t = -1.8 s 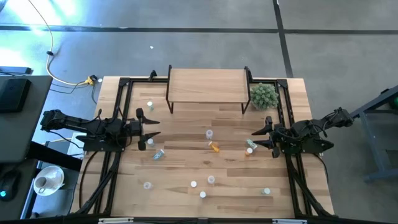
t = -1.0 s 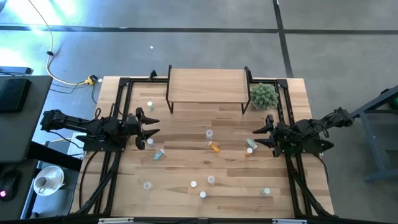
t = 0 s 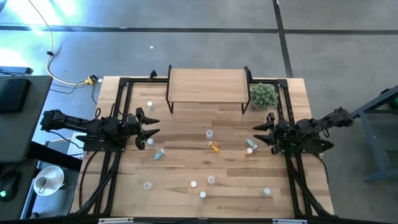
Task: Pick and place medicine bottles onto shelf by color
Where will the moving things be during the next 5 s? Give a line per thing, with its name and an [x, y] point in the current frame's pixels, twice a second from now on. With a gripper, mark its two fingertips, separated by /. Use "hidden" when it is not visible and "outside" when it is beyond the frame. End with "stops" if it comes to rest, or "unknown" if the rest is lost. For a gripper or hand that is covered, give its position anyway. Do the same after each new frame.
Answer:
purple bottle with white cap: [210, 134] [210, 134] [210, 134] [210, 134] [210, 134] [210, 134] [210, 134] [210, 134] [210, 133] [219, 113] [234, 82]
robot's right gripper: [253, 135]/[252, 129] [251, 137]/[250, 128] [247, 135]/[246, 126] [230, 140]/[231, 130] [216, 138]/[218, 129] [208, 136]/[210, 128] [205, 136]/[208, 128] [208, 136]/[210, 128] [208, 134]/[210, 130] [211, 115]/[213, 111] [238, 71]/[242, 68]

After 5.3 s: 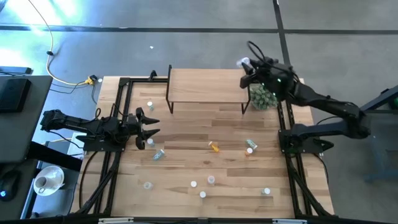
purple bottle with white cap: [243, 63] [237, 70] hidden hidden hidden hidden [237, 80] stops
robot's right gripper: [242, 63]/[247, 61] [233, 71]/[237, 69] [234, 76]/[238, 74] [234, 77]/[238, 75] [234, 79]/[240, 75] [234, 74]/[241, 70] [240, 88]/[246, 82] [245, 106]/[250, 99] [240, 123]/[244, 116] [235, 126]/[238, 119] [233, 128]/[237, 121]

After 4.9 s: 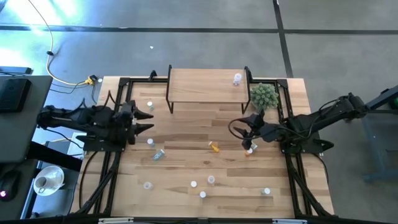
robot's left gripper: [154, 118]/[155, 125] [157, 124]/[158, 132] [150, 132]/[151, 140] [148, 136]/[150, 144] [149, 137]/[151, 145] [149, 137]/[152, 145] [148, 136]/[153, 142] [147, 136]/[153, 141] [147, 138]/[153, 143] [148, 140]/[151, 142] [159, 130]/[162, 133]

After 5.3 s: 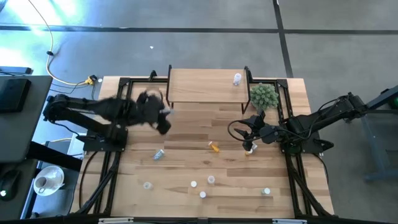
pale blue bottle with white cap: [167, 112] [173, 78] hidden hidden hidden hidden hidden hidden hidden hidden [180, 78]
robot's left gripper: [167, 106]/[170, 110] [173, 71]/[176, 74] [180, 68]/[184, 70] [180, 74]/[183, 76] [178, 76]/[181, 78] [177, 76]/[181, 78] [176, 75]/[182, 78] [176, 70]/[182, 74] [172, 76]/[177, 82] [173, 96]/[177, 103] [175, 115]/[178, 122]

